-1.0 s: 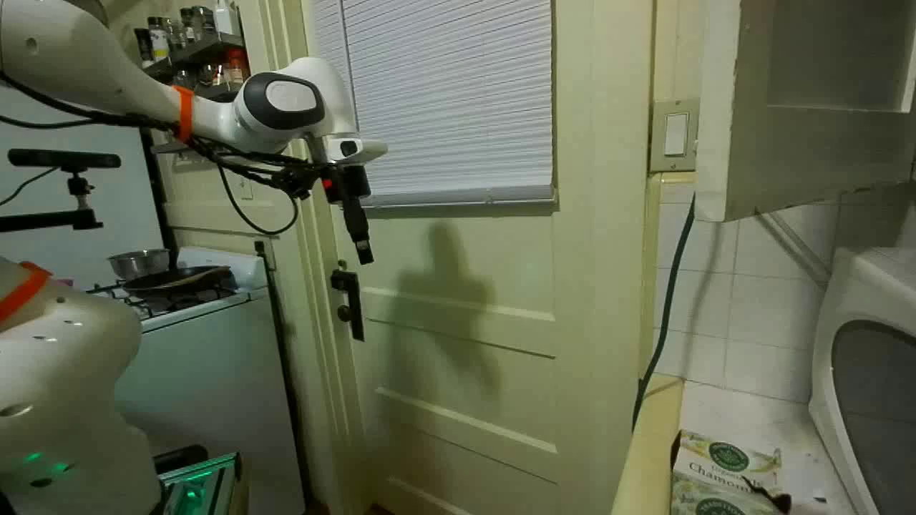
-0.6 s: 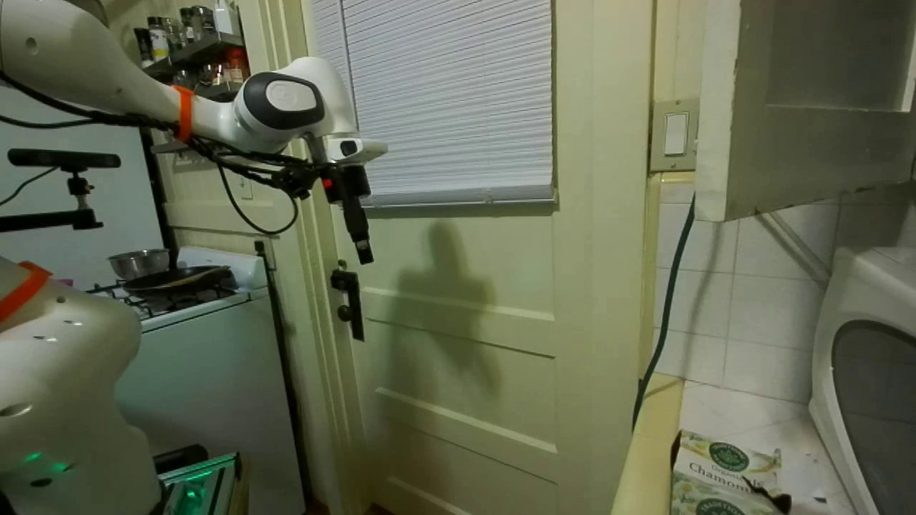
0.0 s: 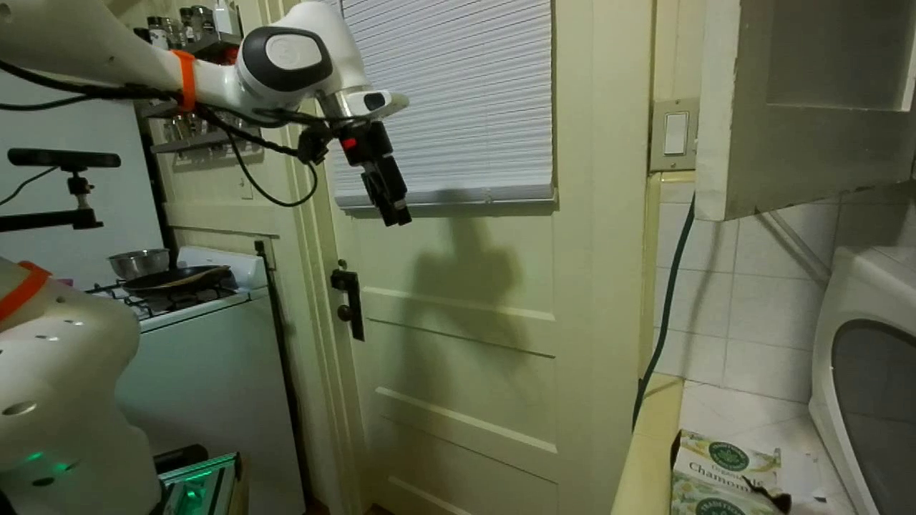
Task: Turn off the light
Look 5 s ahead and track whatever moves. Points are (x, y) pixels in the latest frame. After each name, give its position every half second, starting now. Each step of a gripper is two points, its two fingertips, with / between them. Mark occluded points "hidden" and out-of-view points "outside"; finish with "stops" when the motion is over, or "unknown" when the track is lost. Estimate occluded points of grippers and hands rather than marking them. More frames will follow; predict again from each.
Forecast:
white cabinet door: (806, 102) (806, 102) (806, 102) (806, 102) (806, 102) (822, 102) (843, 104) (852, 104) (858, 106) (880, 113) (897, 126)
gripper: (407, 223)/(394, 225) (466, 138)/(432, 161) (476, 129)/(440, 154) (514, 99)/(473, 131) (563, 91)/(539, 107) (585, 95)/(585, 96) (584, 95)/(583, 95) (596, 96)/(595, 96) (645, 114)/(645, 114) (655, 130)/(655, 130) (670, 140)/(669, 140)

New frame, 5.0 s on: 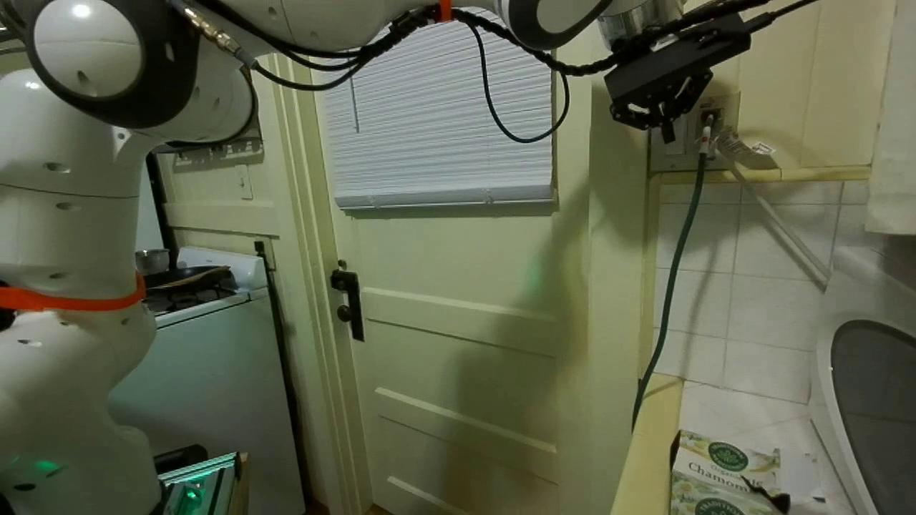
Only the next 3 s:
white cabinet door: (897, 126) (903, 147) hidden hidden hidden hidden hidden
gripper: (670, 140)/(669, 140) (675, 146)/(674, 146) (678, 151)/(677, 152) (686, 153)/(683, 154) (611, 130)/(572, 140) (543, 126)/(494, 136) (497, 151)/(457, 154)

